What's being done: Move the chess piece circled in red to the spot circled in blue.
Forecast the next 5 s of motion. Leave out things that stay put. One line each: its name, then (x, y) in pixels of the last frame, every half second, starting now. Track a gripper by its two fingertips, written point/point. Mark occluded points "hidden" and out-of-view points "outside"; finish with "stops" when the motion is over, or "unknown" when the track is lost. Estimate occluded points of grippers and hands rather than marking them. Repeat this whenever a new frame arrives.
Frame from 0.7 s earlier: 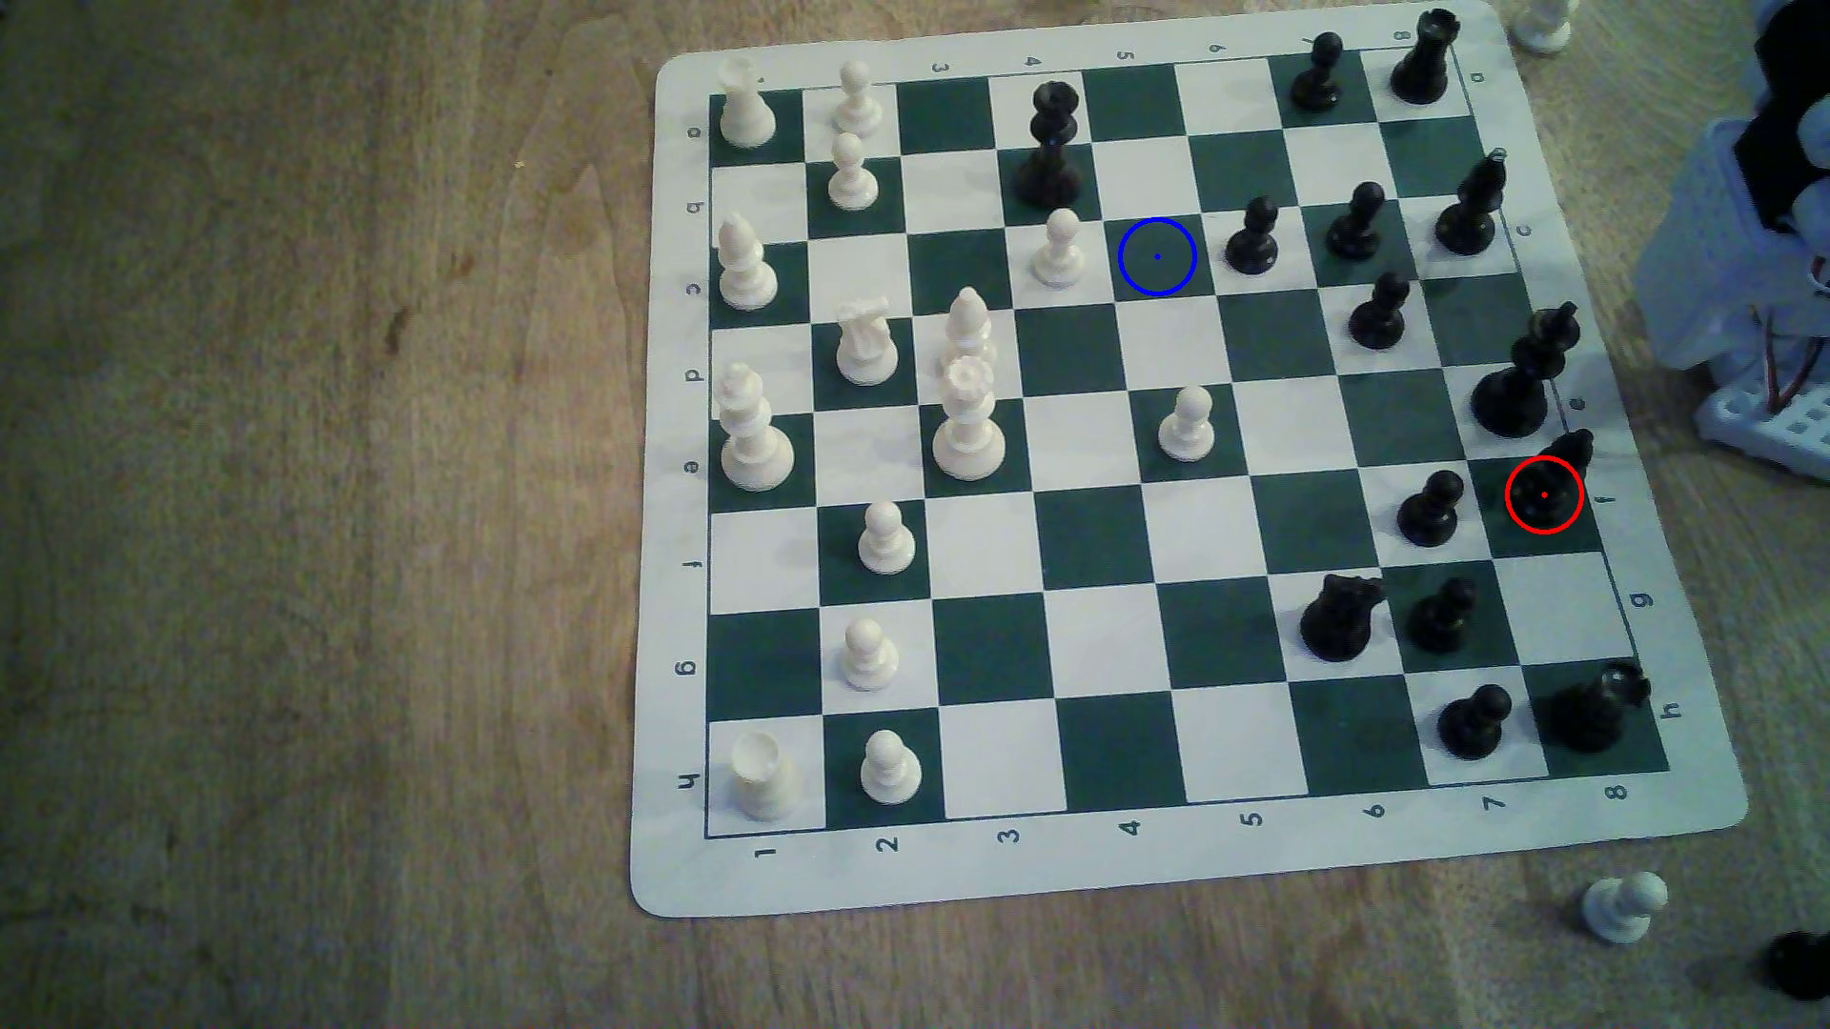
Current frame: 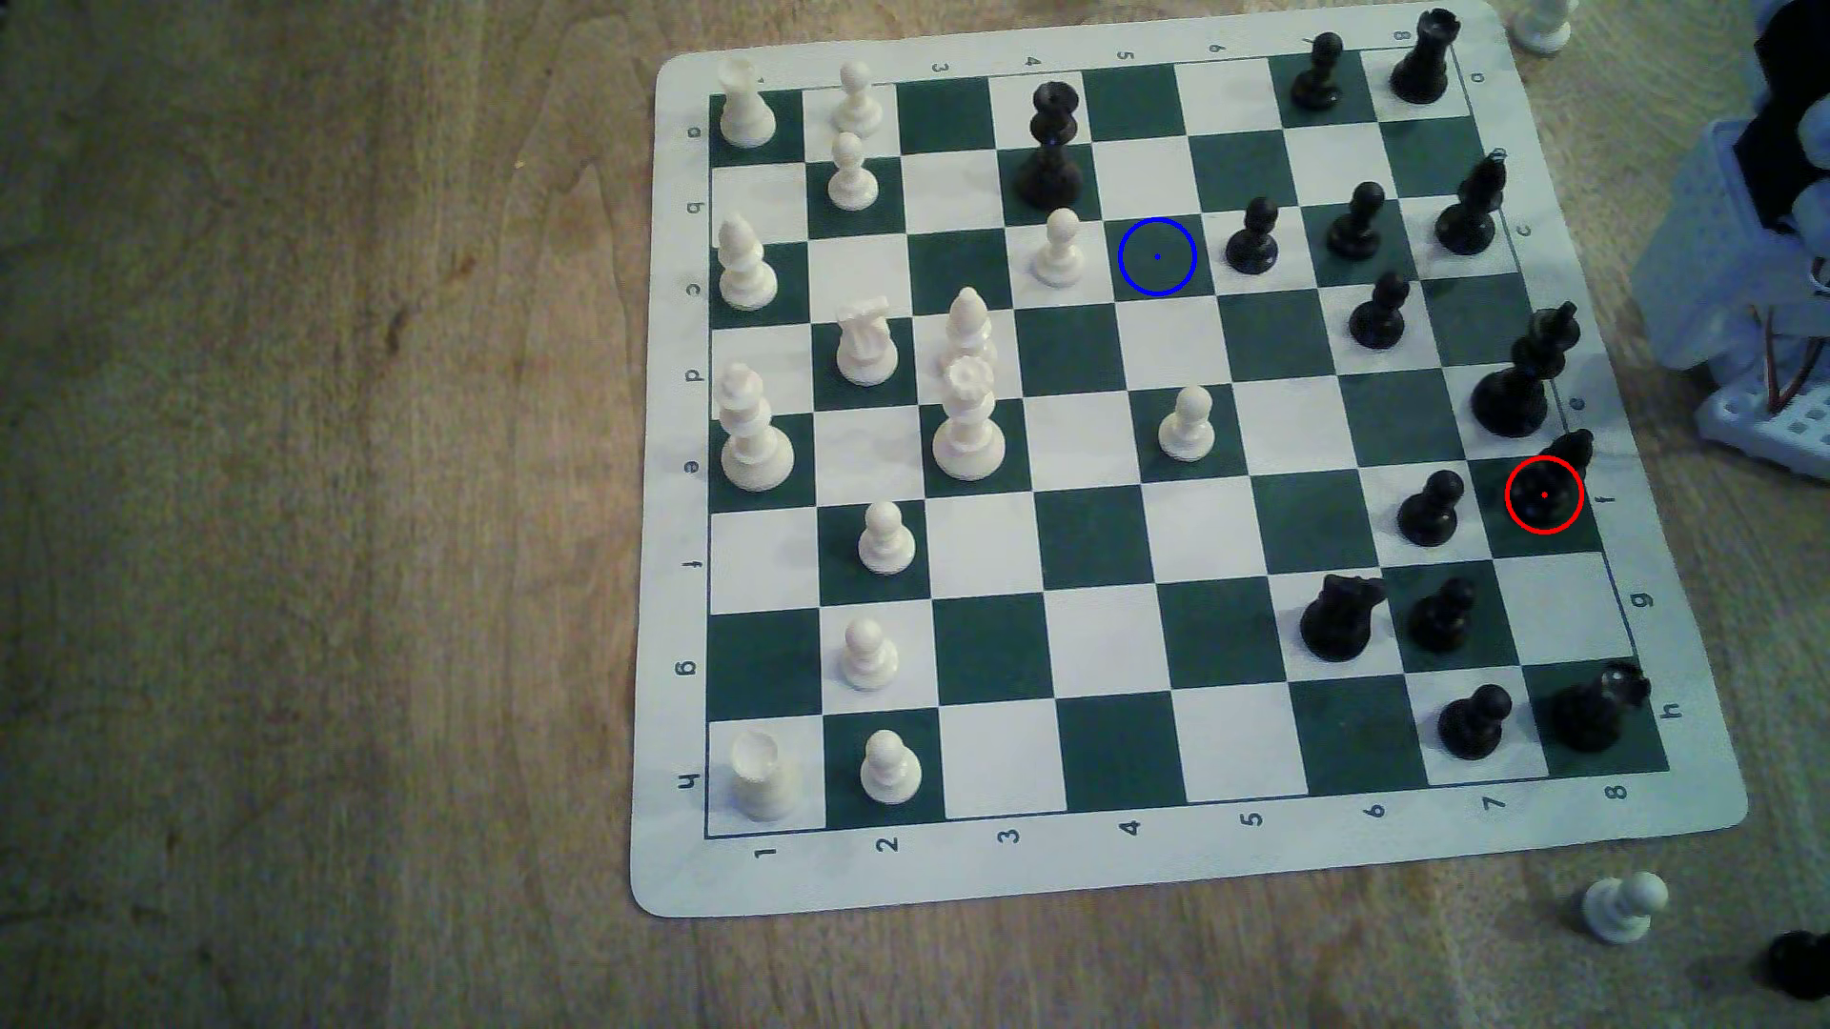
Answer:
gripper: outside outside outside outside (1563, 350)/(1562, 350) (1664, 415)/(1664, 415) (1622, 477)/(1586, 440) (1598, 464)/(1568, 429) (1599, 472)/(1570, 438) (1588, 504)/(1561, 473) (1581, 509)/(1568, 494)

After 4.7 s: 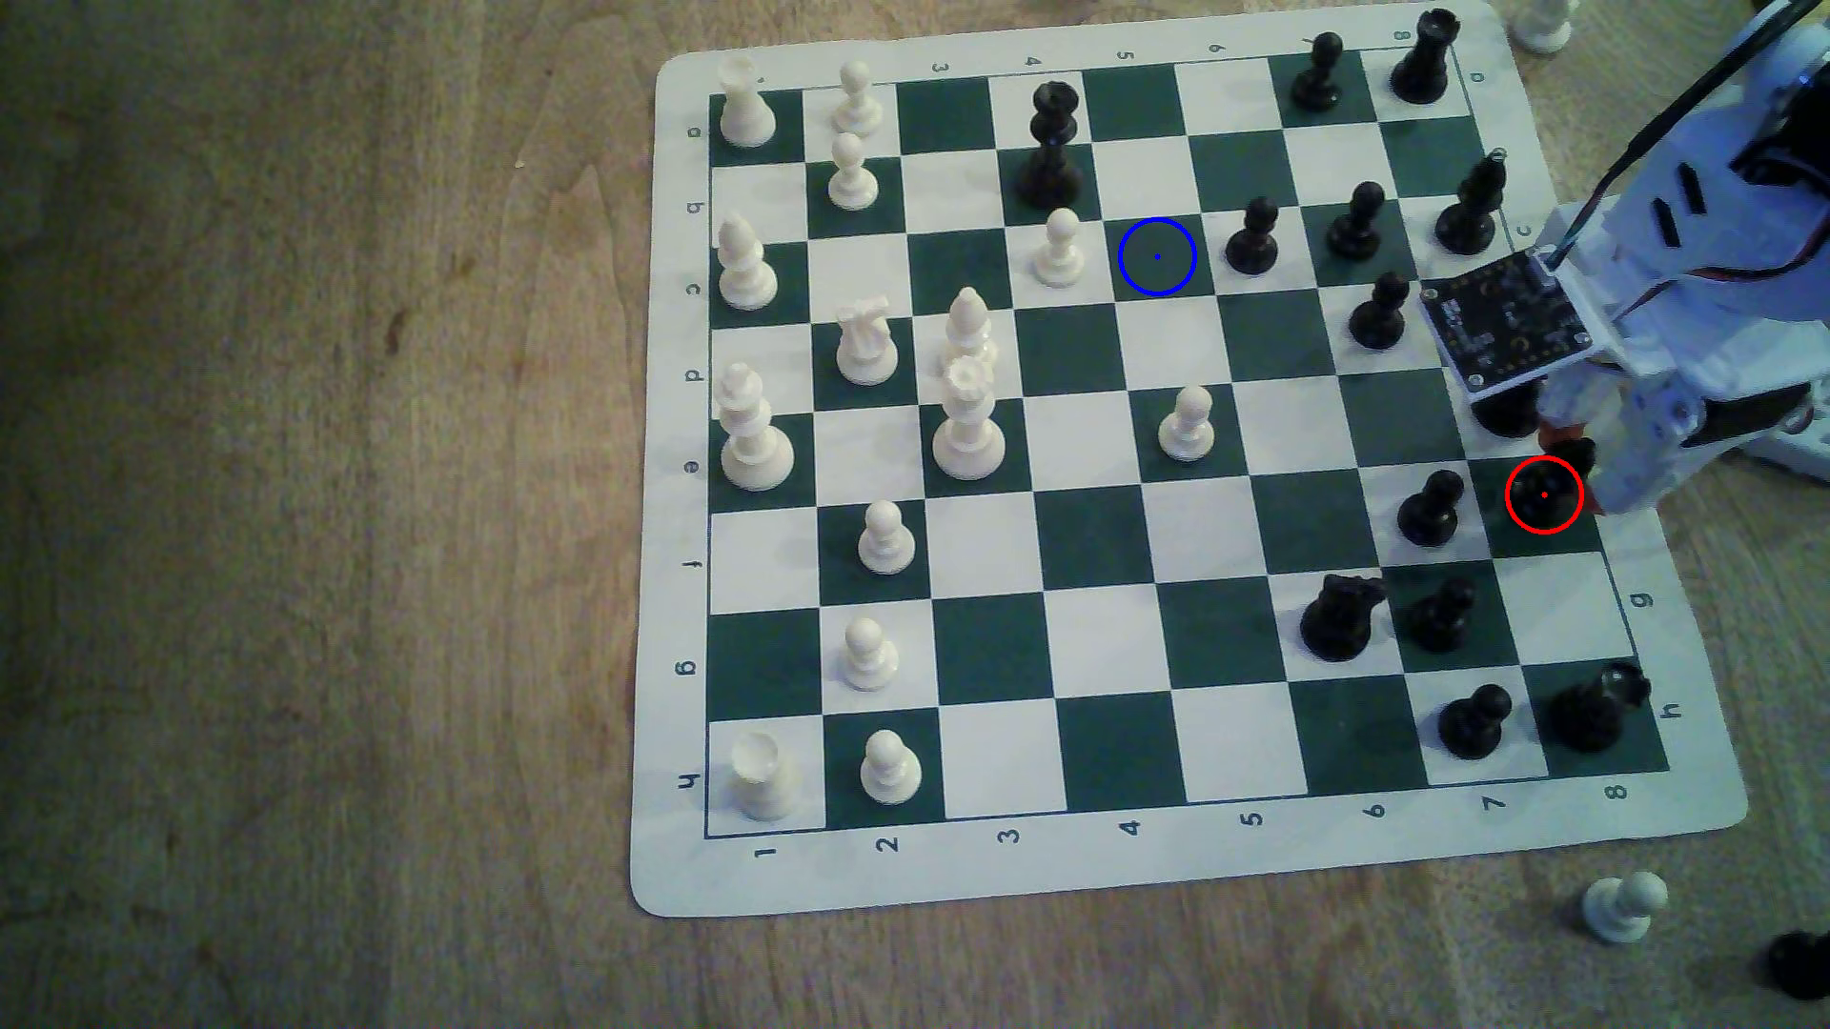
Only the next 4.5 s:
black bishop: (1550, 480) (1514, 434) (1477, 387) (1441, 340) (1267, 235) (1191, 223) (1165, 233) stops
gripper: (1583, 508)/(1561, 482) (1584, 511)/(1571, 495) (1590, 471)/(1575, 455) (1465, 359)/(1454, 341) (1258, 255)/(1256, 238) (1200, 251)/(1200, 235) (1175, 259)/(1176, 243) (1162, 265)/(1163, 250) (1163, 267)/(1165, 247) (1187, 230)/(1193, 166)

